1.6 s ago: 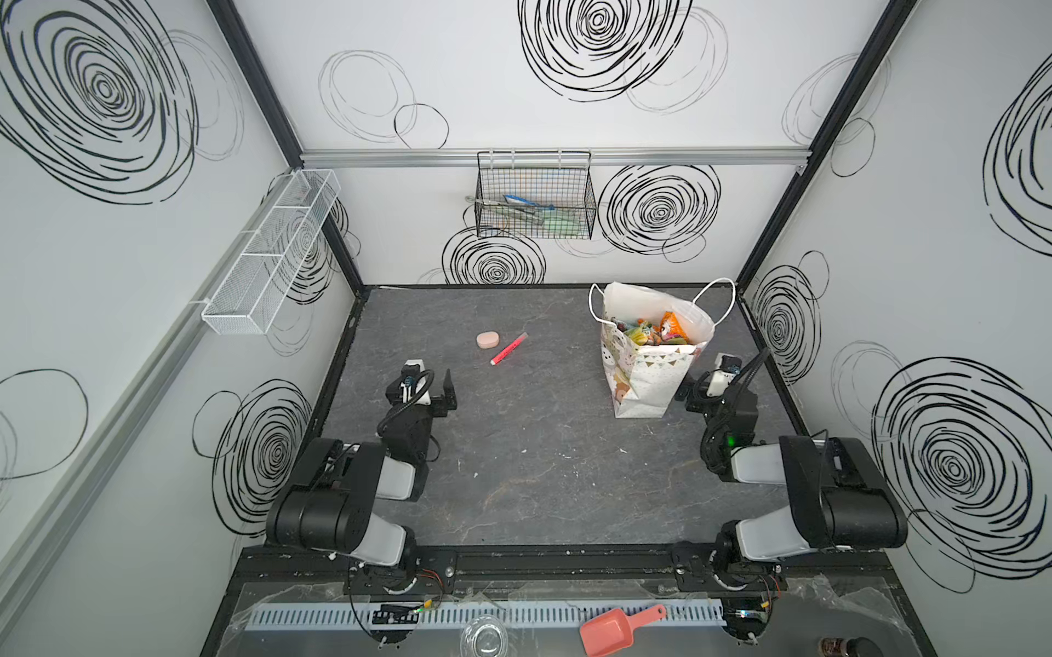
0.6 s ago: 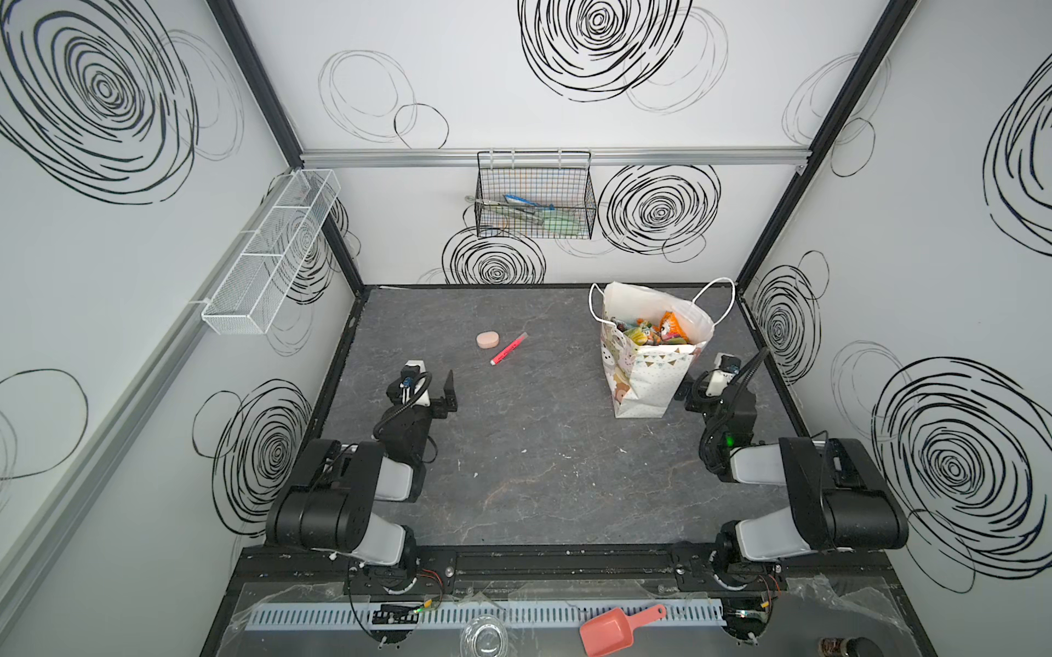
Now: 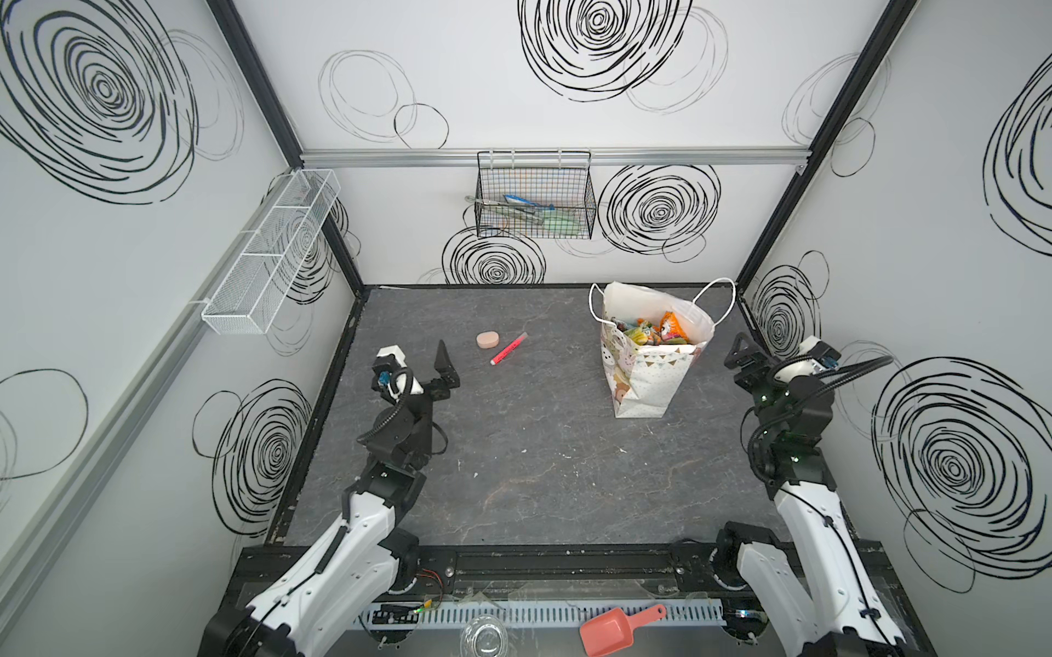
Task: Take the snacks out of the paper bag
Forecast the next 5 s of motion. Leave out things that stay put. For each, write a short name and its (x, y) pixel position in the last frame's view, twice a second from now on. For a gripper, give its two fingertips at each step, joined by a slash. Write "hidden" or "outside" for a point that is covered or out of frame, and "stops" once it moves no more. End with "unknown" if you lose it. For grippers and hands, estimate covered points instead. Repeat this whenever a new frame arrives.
green and yellow candy packet: (643, 335) (643, 335) (643, 335) (643, 335) hidden hidden (651, 340) (663, 332) (667, 321) (651, 308) (580, 351)
robot's left gripper: (397, 353)/(442, 343) (513, 300)/(554, 319) (561, 367)/(587, 407) (547, 357)/(575, 400) (546, 357)/(575, 400) (547, 356)/(576, 399) (547, 357)/(576, 399) (547, 357)/(575, 400) (543, 355)/(573, 398) (526, 346)/(559, 386) (463, 321)/(507, 348)
robot's right gripper: (738, 335)/(769, 358) (672, 230)/(707, 233) (626, 290)/(657, 292) (610, 325)/(644, 325) (619, 337)/(642, 337) (633, 336)/(638, 336) (639, 323)/(643, 323) (648, 301)/(651, 301) (661, 282)/(664, 282) (640, 254)/(642, 254) (560, 305)/(562, 304)

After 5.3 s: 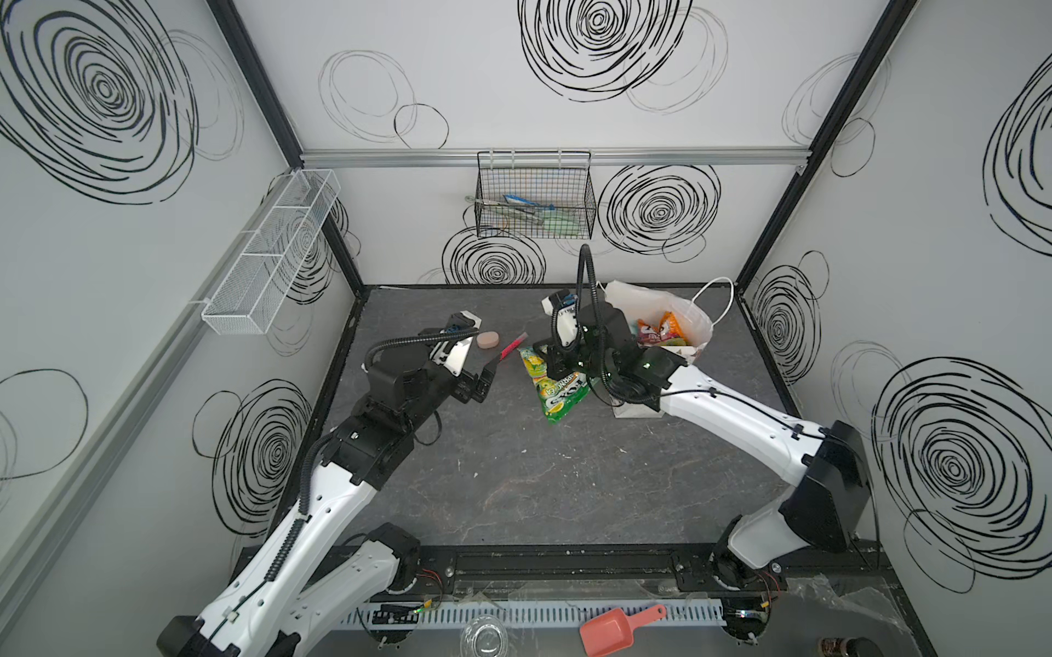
green and yellow candy packet: (554, 383) (547, 414) (552, 427) (551, 413) stops
robot's left gripper: (457, 329)/(499, 356) (480, 371)/(514, 400) (487, 377)/(519, 405) (490, 378)/(521, 407) (497, 379)/(525, 411) (510, 380)/(533, 419) (515, 386)/(537, 426) (514, 386)/(536, 427) (514, 386)/(536, 428) (519, 382)/(540, 425) (526, 345)/(549, 383)
robot's right gripper: (536, 344)/(538, 343) (528, 384)/(530, 383) (527, 400)/(537, 397) (521, 373)/(543, 366) (544, 312)/(572, 302) (647, 276)/(674, 282) (630, 312)/(653, 315) (614, 330)/(640, 331) (611, 338)/(634, 339) (624, 340)/(626, 340) (629, 331)/(630, 331)

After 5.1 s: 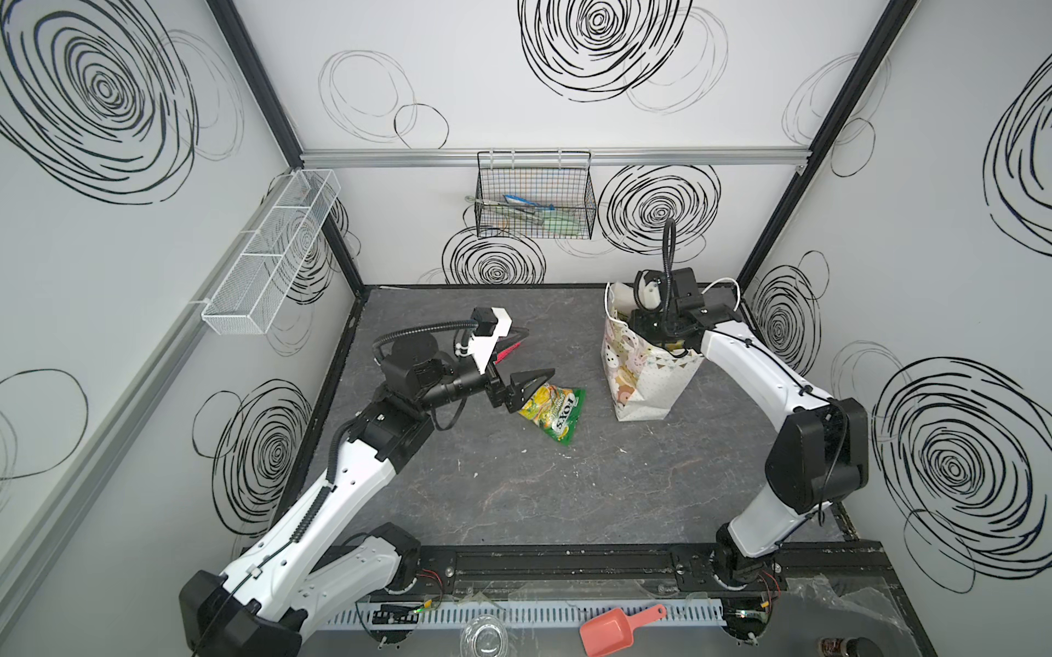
yellow snack pouch: hidden (638, 324) (639, 314) (643, 306) (625, 314) (633, 301) (612, 271) (513, 337) (497, 405) (494, 421) (493, 427)
robot's left gripper: (529, 333)/(554, 371) (535, 339)/(559, 376) (538, 343)/(562, 382) (538, 342)/(562, 381) (536, 341)/(561, 379) (534, 341)/(559, 380) (506, 338)/(540, 373) (440, 359)/(483, 377) (431, 396)/(473, 399) (437, 408)/(477, 408) (466, 398)/(501, 404)
robot's right gripper: (629, 328)/(631, 328) (638, 309)/(639, 309) (641, 297)/(642, 297) (648, 289)/(649, 289) (625, 289)/(626, 289) (641, 273)/(642, 273) (622, 246)/(623, 245) (511, 308)/(512, 307) (488, 382)/(489, 382) (481, 406)/(493, 400) (490, 374)/(516, 361)

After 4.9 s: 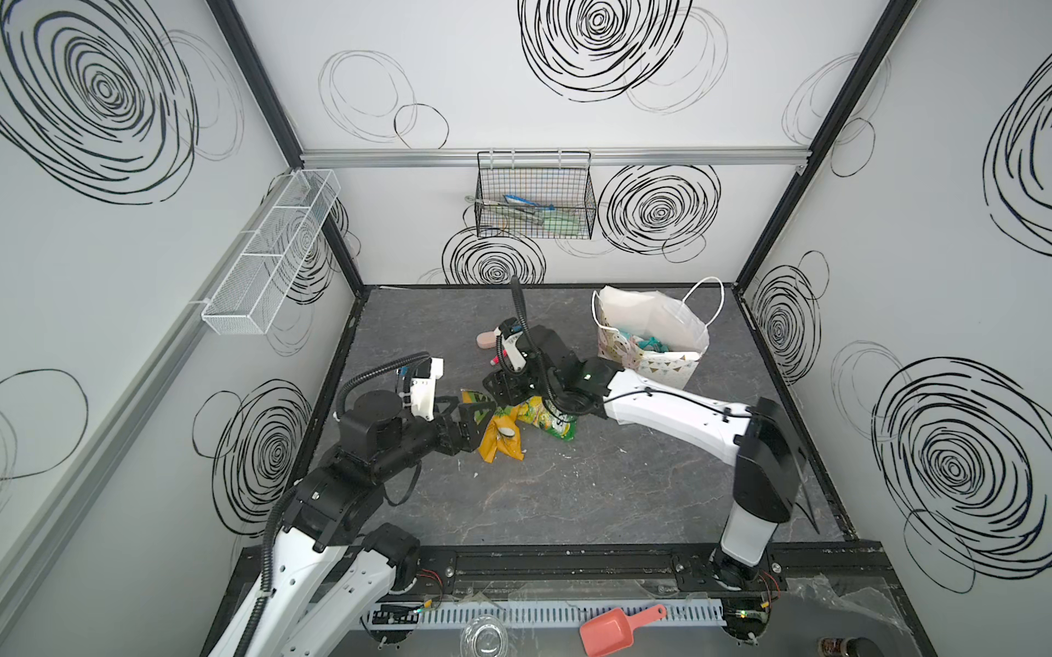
orange and pink candy packet: hidden hidden hidden hidden hidden hidden hidden (630, 340) (634, 329) (639, 313) (649, 288)
robot's left gripper: (459, 400)/(495, 405) (542, 337)/(581, 358) (610, 290)/(649, 319) (602, 332)/(635, 366) (564, 303)/(596, 326) (577, 309)/(608, 338) (579, 310)/(610, 340) (579, 310)/(611, 340) (582, 312)/(614, 344) (583, 312)/(614, 344) (565, 316)/(594, 351)
robot's right gripper: (485, 382)/(511, 370) (571, 298)/(601, 291) (660, 281)/(688, 287) (632, 304)/(656, 306) (617, 338)/(641, 339) (611, 355)/(637, 356) (614, 364)/(623, 365) (622, 343)/(630, 343) (628, 327)/(634, 327) (639, 300)/(645, 300) (657, 266)/(662, 266)

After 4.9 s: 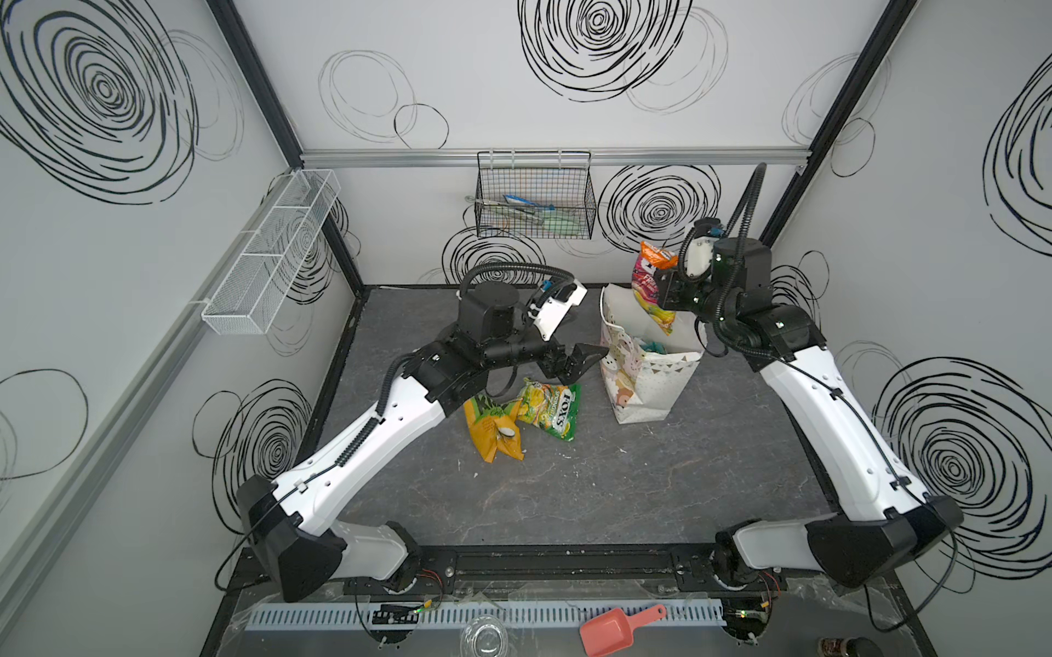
orange and pink candy packet: (656, 287) (621, 291) (577, 392) (551, 433) (545, 446) stops
robot's left gripper: (576, 316)/(606, 350) (537, 328)/(569, 363) (503, 400)/(540, 426) (484, 439)/(523, 454) (484, 440)/(523, 455) (491, 437)/(530, 452) (510, 413)/(547, 432) (553, 352)/(591, 380) (567, 324)/(605, 360) (584, 308)/(622, 342) (584, 308)/(623, 342)
robot's right gripper: (655, 274)/(660, 275) (618, 281)/(623, 280) (570, 385)/(573, 383) (549, 430)/(553, 428) (534, 433)/(549, 428) (541, 421)/(568, 412) (556, 367)/(590, 353) (629, 263)/(669, 263) (631, 298)/(662, 299) (630, 325)/(651, 326) (623, 351)/(639, 352)

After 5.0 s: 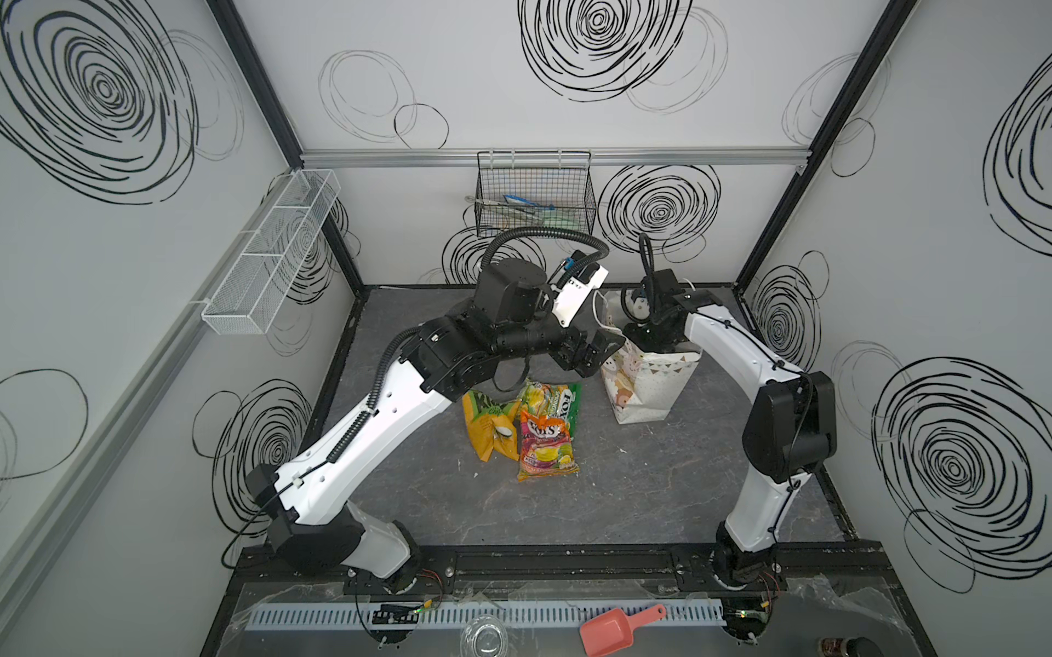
bright green snack packet: hidden hidden hidden hidden hidden (644, 348) (644, 341) (647, 327) (644, 302) (602, 292) (545, 347)
robot's left gripper: (584, 308)/(623, 342) (588, 315)/(626, 349) (589, 321)/(626, 355) (589, 323)/(626, 357) (588, 325)/(625, 359) (588, 327)/(625, 361) (588, 324)/(625, 359) (589, 324)/(627, 359) (588, 323)/(626, 360) (543, 312)/(586, 352) (471, 350)/(518, 381)
robot's right gripper: (623, 351)/(639, 352) (614, 373)/(642, 372) (613, 378)/(636, 377) (626, 375)/(629, 375) (632, 364)/(633, 364) (634, 350)/(635, 350) (641, 325)/(642, 326) (646, 311)/(647, 311) (666, 275)/(668, 275) (607, 263)/(608, 262) (535, 322)/(536, 322)

